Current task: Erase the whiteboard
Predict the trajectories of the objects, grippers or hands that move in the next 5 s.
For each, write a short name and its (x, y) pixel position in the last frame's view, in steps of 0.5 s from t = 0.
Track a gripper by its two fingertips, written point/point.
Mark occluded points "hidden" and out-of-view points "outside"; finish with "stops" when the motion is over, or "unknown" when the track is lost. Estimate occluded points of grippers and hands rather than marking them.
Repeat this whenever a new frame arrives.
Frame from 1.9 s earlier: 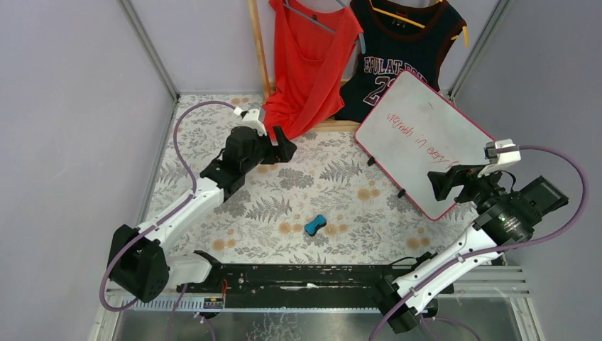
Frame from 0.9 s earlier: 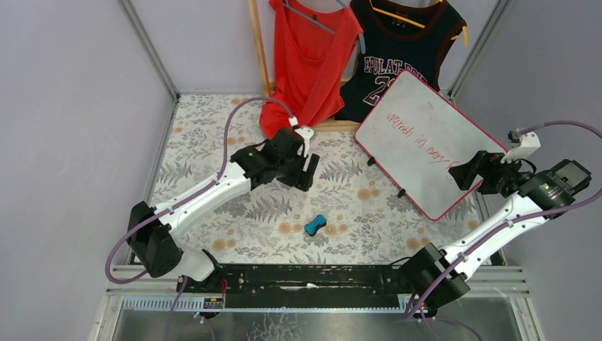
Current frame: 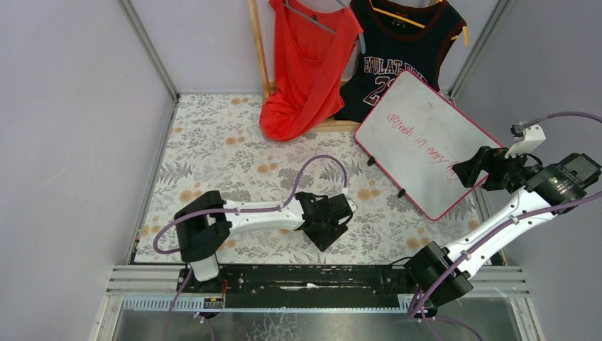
blue eraser: hidden (315, 225) (315, 225) (315, 225) (315, 225) (315, 225) (315, 225) (315, 223) (324, 197) (328, 162) (345, 155)
robot's left gripper: (312, 232)/(323, 246) (321, 220)/(332, 233) (315, 211)/(326, 221) (314, 217)/(323, 226) (315, 218)/(323, 226) (315, 220)/(322, 226) (315, 222)/(320, 227) (317, 221)/(320, 224) (323, 196)/(326, 199) (329, 160)/(332, 162) (346, 154)/(349, 156)
robot's right gripper: (454, 166)/(480, 165) (451, 170)/(476, 169) (450, 171)/(475, 170) (450, 173)/(475, 172) (450, 174)/(475, 173) (449, 175)/(473, 175) (449, 176)/(473, 175) (450, 175)/(474, 175) (462, 164)/(487, 164) (505, 139)/(532, 141) (500, 149)/(522, 152)

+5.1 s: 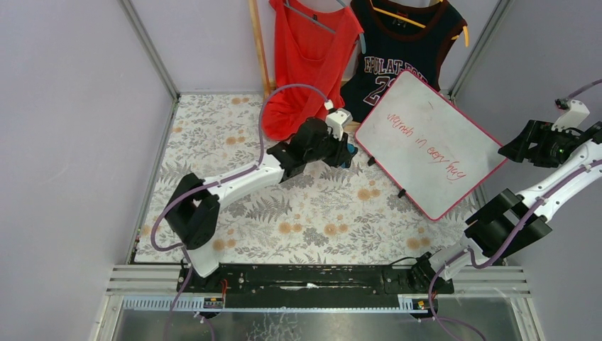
blue eraser: (348, 154) (355, 153) (358, 153) (359, 153) (363, 152) (371, 144) (382, 133) (378, 112) (377, 121) (377, 125) (384, 128)
robot's left gripper: (349, 153)/(352, 155) (355, 152)/(358, 154) (357, 151)/(360, 153) (359, 153)/(362, 155) (363, 152)/(365, 154) (370, 144)/(372, 146) (381, 129)/(384, 131) (363, 101)/(366, 102) (376, 116)/(378, 118) (376, 122)/(379, 124) (383, 124)/(385, 126)
robot's right gripper: (499, 150)/(520, 153) (499, 150)/(519, 154) (493, 150)/(509, 152) (485, 155)/(498, 156) (487, 155)/(494, 155) (487, 154)/(491, 155) (486, 154)/(490, 155) (486, 155)/(490, 155) (481, 160)/(485, 160) (484, 164)/(487, 164) (484, 166)/(487, 166)

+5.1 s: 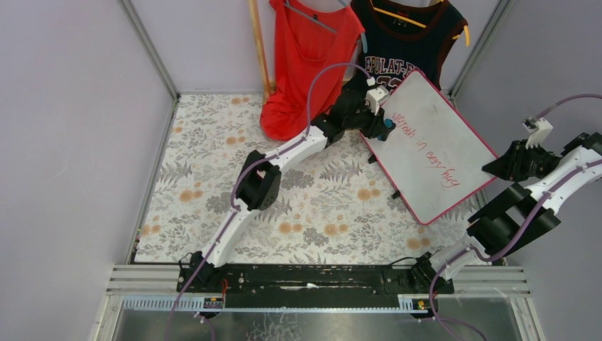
blue eraser: (386, 129) (387, 129) (386, 129) (387, 130) (391, 129) (402, 139) (426, 166) (422, 152) (403, 125) (414, 140) (438, 178)
red-framed whiteboard: (426, 146) (427, 146) (423, 146) (417, 145) stops
robot's left gripper: (384, 124)/(387, 127) (386, 124)/(388, 127) (386, 126)/(388, 128) (386, 124)/(388, 127) (391, 125)/(394, 127) (398, 132)/(400, 135) (431, 168)/(432, 171) (424, 153)/(426, 156) (401, 118)/(403, 121) (411, 130)/(413, 133) (441, 181)/(443, 184)
robot's right gripper: (484, 168)/(487, 168) (484, 170)/(488, 170) (475, 165)/(478, 164) (473, 164)/(475, 163) (466, 167)/(469, 165) stops

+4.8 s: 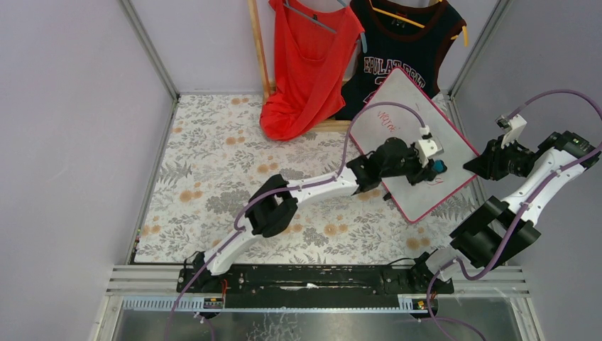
blue eraser: (435, 170) (445, 195) (427, 167) (414, 149) (400, 141) (413, 164) (414, 162) (388, 129) (359, 98) hidden hidden
robot's left gripper: (435, 167)/(437, 171) (444, 189)/(446, 193) (426, 163)/(428, 166) (411, 142)/(414, 145) (398, 134)/(400, 137) (415, 166)/(417, 169) (412, 157)/(413, 161) (386, 123)/(388, 126) (357, 90)/(360, 93) (345, 102)/(348, 104) (337, 99)/(340, 100)
robot's right gripper: (464, 166)/(467, 164) (461, 165)/(465, 163) (461, 164)/(464, 162) (461, 164)/(465, 162) (461, 164)/(464, 162) (462, 165)/(465, 163) (461, 165)/(464, 163) (459, 165)/(462, 163) (456, 166)/(459, 164) (452, 164)/(455, 162) (452, 163)/(455, 160)

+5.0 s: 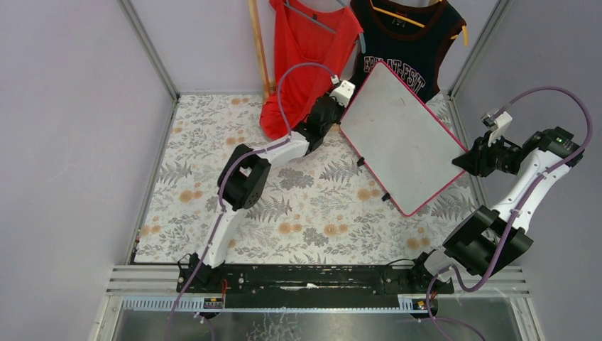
blue eraser: hidden (357, 108) (372, 114) (376, 108) (370, 104) (370, 107) (398, 136) (410, 168) (390, 156) (363, 153) (331, 157)
red-framed whiteboard: (405, 138) (405, 138) (405, 138) (405, 141) (404, 142) (404, 142) (403, 143) (402, 143) (399, 145) stops
robot's left gripper: (337, 100)/(340, 101) (355, 104)/(358, 106) (371, 110)/(374, 112) (373, 102)/(376, 104) (365, 98)/(367, 100) (368, 103)/(370, 106) (399, 134)/(401, 137) (413, 165)/(415, 168) (390, 150)/(392, 153) (348, 146)/(351, 148) (328, 156)/(331, 158)

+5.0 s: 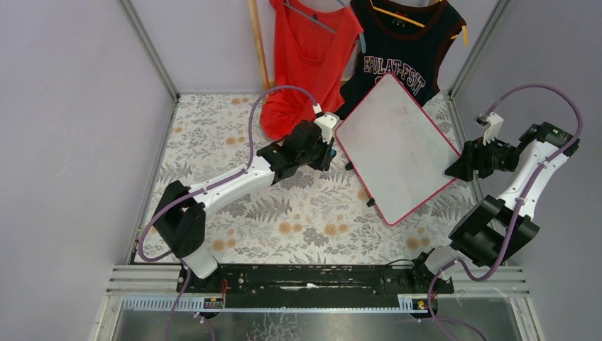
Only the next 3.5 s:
blue eraser: (328, 157) (321, 156) (300, 157) (289, 164) (279, 166) (281, 173) (289, 177) (291, 178)
robot's left gripper: (327, 156)/(330, 158) (319, 155)/(322, 156) (300, 153)/(304, 154) (289, 161)/(292, 161) (278, 162)/(282, 162) (280, 171)/(283, 171) (284, 175)/(292, 174) (273, 154)/(292, 154)
robot's right gripper: (445, 172)/(458, 166) (455, 165)/(475, 161) (483, 160)/(506, 163) (481, 167)/(507, 172) (467, 188)/(489, 198) stops

